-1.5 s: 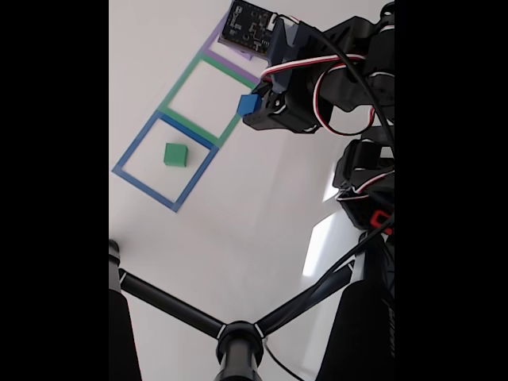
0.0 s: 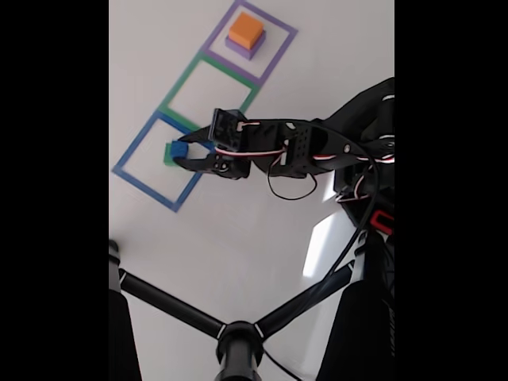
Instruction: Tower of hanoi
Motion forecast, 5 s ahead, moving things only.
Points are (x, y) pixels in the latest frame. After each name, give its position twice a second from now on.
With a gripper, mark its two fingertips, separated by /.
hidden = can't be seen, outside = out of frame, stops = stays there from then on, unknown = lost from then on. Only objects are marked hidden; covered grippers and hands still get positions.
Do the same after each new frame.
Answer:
black robot gripper: (174, 160)/(179, 140) (172, 158)/(177, 139) (170, 157)/(175, 137) (168, 157)/(173, 136) (166, 167)/(173, 134) (152, 158)/(160, 121) (158, 116)/(169, 88) (221, 70)/(235, 51) (284, 24)/(301, 15) (281, 19)/(318, 0) (253, 35)/(300, 8)

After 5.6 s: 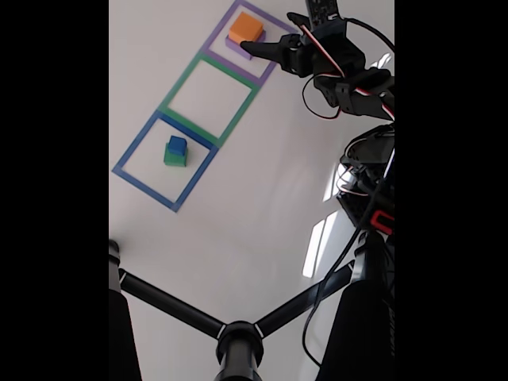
orange block: (246, 30) (246, 30) (246, 30) (246, 30) (246, 30) (246, 27) (247, 25) (249, 24) (252, 24) (250, 29) (235, 53)
black robot gripper: (240, 44)/(287, 15) (230, 45)/(275, 14) (222, 45)/(265, 14) (221, 47)/(262, 16) (223, 46)/(260, 19) (228, 39)/(259, 19) (233, 33)/(260, 18) (236, 33)/(262, 15) (239, 33)/(265, 13) (238, 40)/(264, 17) (224, 67)/(250, 39)

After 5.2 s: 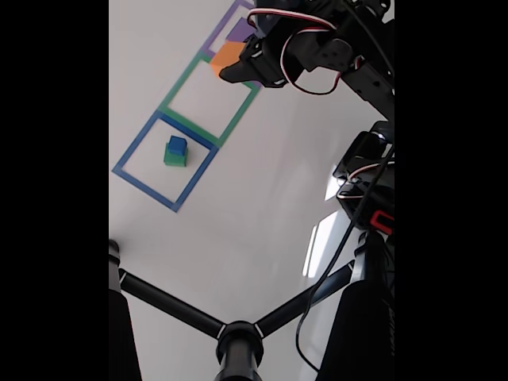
orange block: (229, 61) (218, 83) (214, 92) (217, 94) (218, 93) (216, 94) stops
black robot gripper: (219, 75)/(245, 47) (208, 95)/(229, 68) (204, 105)/(223, 79) (207, 106)/(226, 81) (208, 105)/(227, 81) (205, 106)/(225, 80) (198, 107)/(220, 76) (197, 92)/(217, 65) (214, 85)/(222, 72) (227, 97)/(232, 85) (226, 114)/(230, 102)

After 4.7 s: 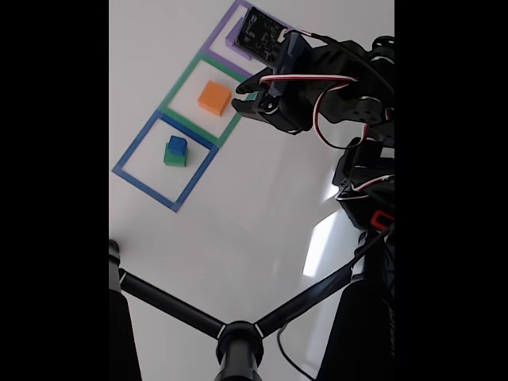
black robot gripper: (232, 102)/(237, 90) (218, 129)/(223, 109) (197, 154)/(207, 118) (185, 162)/(197, 115) (180, 164)/(192, 117) (171, 172)/(181, 126) (168, 176)/(177, 130) (167, 172)/(175, 134) (167, 161)/(175, 134) (169, 154)/(175, 135) (160, 152)/(164, 133)

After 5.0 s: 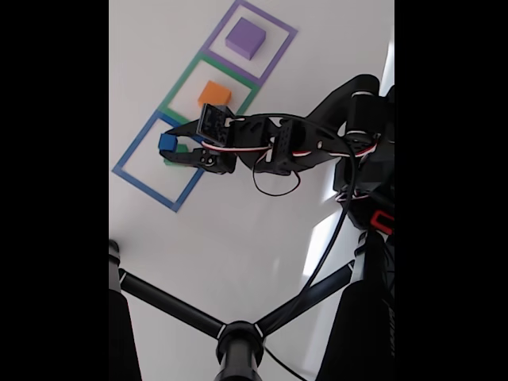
small blue cube: (167, 144) (179, 110) (227, 46) (274, 9) (282, 9) (268, 27) (248, 29) (245, 33) (249, 27) stops
black robot gripper: (160, 152)/(164, 133) (171, 120)/(179, 99) (217, 58)/(234, 36) (263, 22)/(283, 4) (272, 19)/(291, 4) (256, 34)/(276, 21) (237, 34)/(256, 22) (234, 37)/(252, 25) (237, 31)/(255, 20) stops

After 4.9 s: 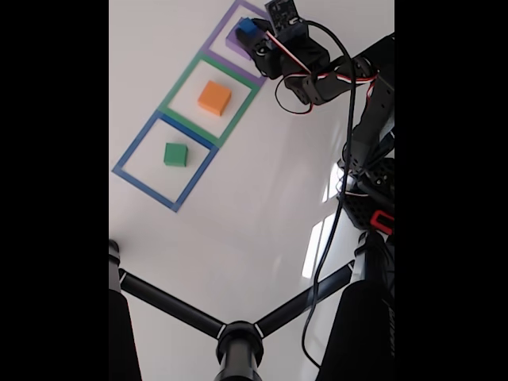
black robot gripper: (236, 30)/(253, 19) (230, 29)/(252, 15) (227, 40)/(248, 25) (229, 69)/(242, 56) (231, 99)/(237, 87) (221, 130)/(225, 113) (188, 164)/(199, 115) (182, 171)/(192, 119) (176, 179)/(185, 123) (172, 183)/(181, 126) (170, 184)/(178, 128)

